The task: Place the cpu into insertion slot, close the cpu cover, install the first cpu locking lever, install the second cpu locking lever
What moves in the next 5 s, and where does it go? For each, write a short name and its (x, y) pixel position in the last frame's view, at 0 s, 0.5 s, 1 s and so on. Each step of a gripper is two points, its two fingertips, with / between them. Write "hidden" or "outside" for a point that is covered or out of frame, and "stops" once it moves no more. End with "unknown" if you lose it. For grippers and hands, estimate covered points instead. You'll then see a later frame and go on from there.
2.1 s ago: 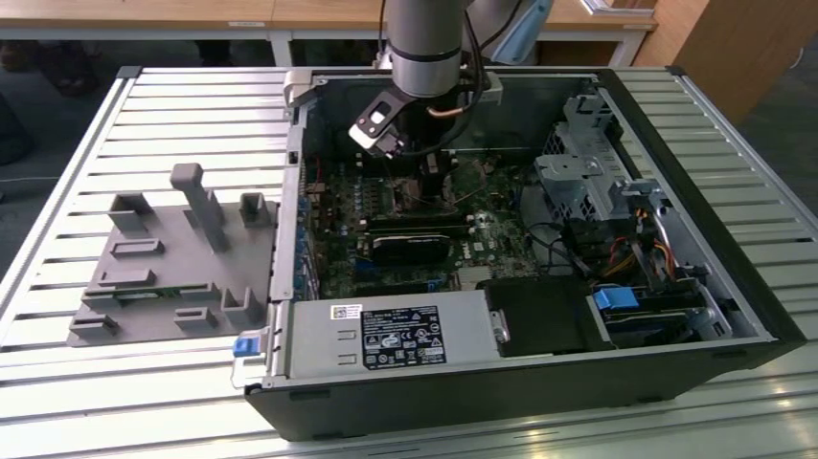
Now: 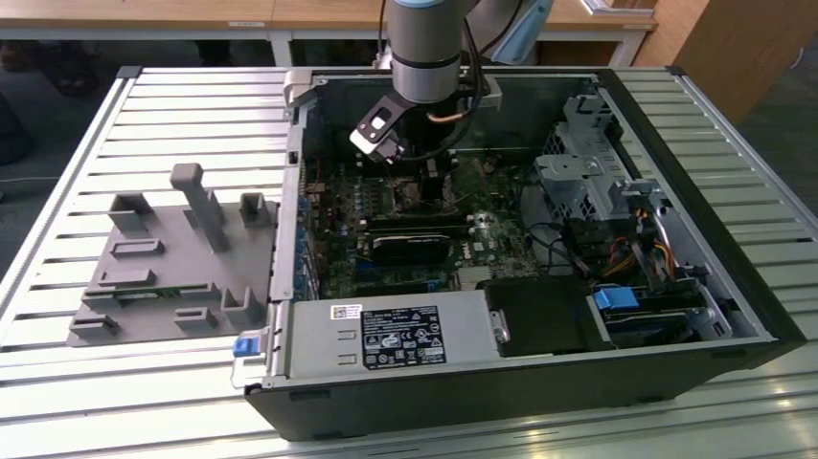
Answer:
gripper: (427, 210)/(423, 188) (427, 210)/(423, 189) (427, 211)/(422, 187) (428, 212)/(422, 185) (428, 211)/(422, 184) (428, 209)/(422, 181) (427, 204)/(423, 185) (426, 200)/(424, 189) (426, 195)/(425, 192) stops

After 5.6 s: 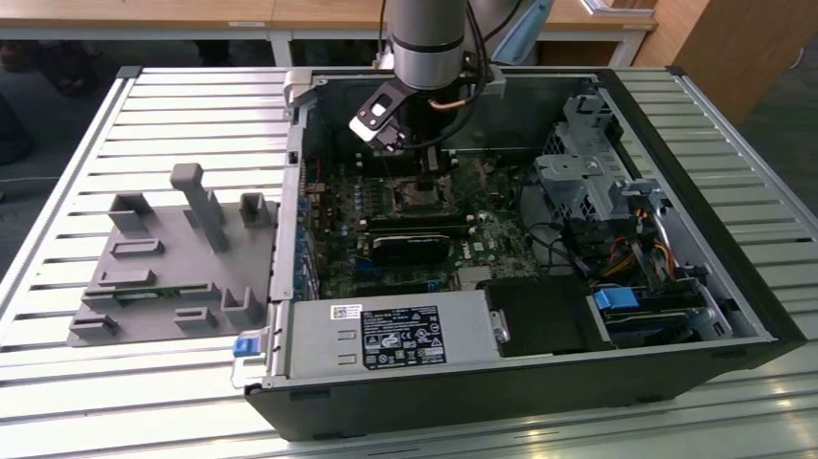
gripper: (425, 192)/(425, 192) (426, 191)/(425, 190) (426, 189)/(426, 188) (425, 185)/(425, 185) (425, 186)/(425, 185) (425, 181)/(425, 180) (426, 175)/(426, 175) (426, 172)/(426, 172) (426, 174)/(426, 173) (427, 173)/(427, 173) (434, 172)/(433, 172)

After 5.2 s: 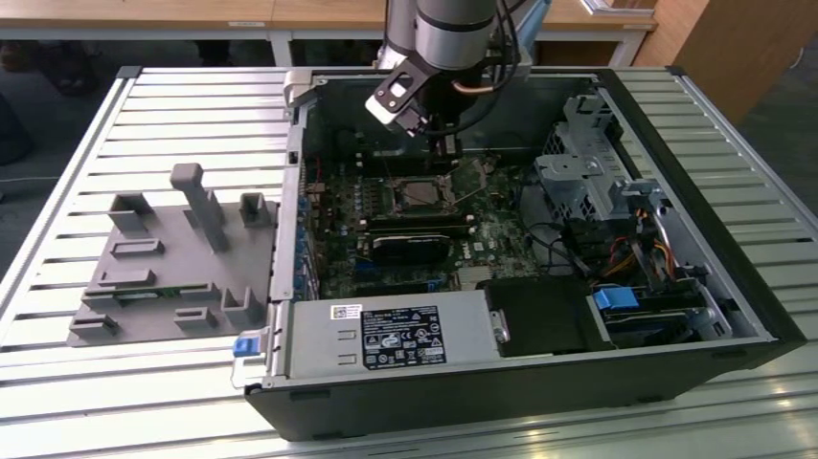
gripper: (437, 172)/(437, 172) (441, 171)/(440, 170) (445, 169)/(445, 169) (452, 169)/(452, 169) (459, 169)/(459, 169) (462, 169)/(462, 169) (465, 169)/(465, 169) (471, 169)/(471, 168) (477, 168)/(476, 168) (481, 168)/(481, 168) (484, 168)/(484, 168)

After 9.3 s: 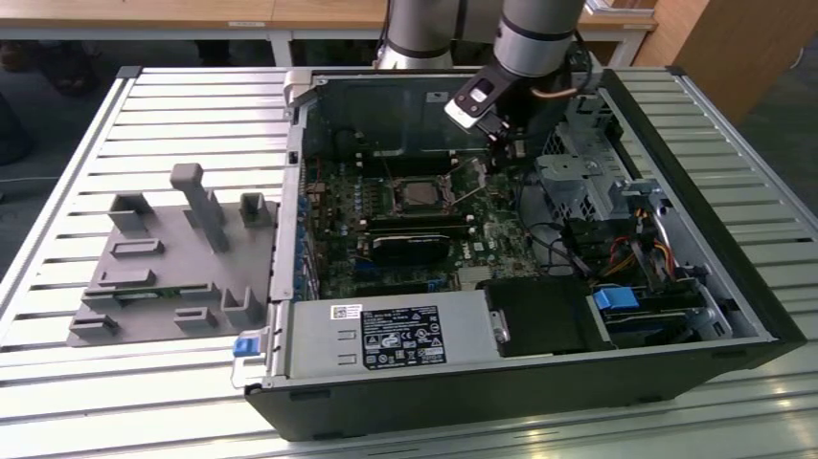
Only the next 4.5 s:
metal CPU socket cover: (468, 180) (467, 179) (465, 179) (464, 178) (463, 177) (460, 176) (457, 175) (453, 174) (450, 173) (447, 173)
gripper: (493, 174)/(493, 174) (491, 174)/(490, 174) (490, 174)/(490, 174) (488, 174)/(488, 174) (484, 174)/(484, 174) (478, 175)/(477, 174) (472, 175)/(472, 175) (467, 175)/(467, 175) (462, 176)/(462, 175) (457, 176)/(457, 176)

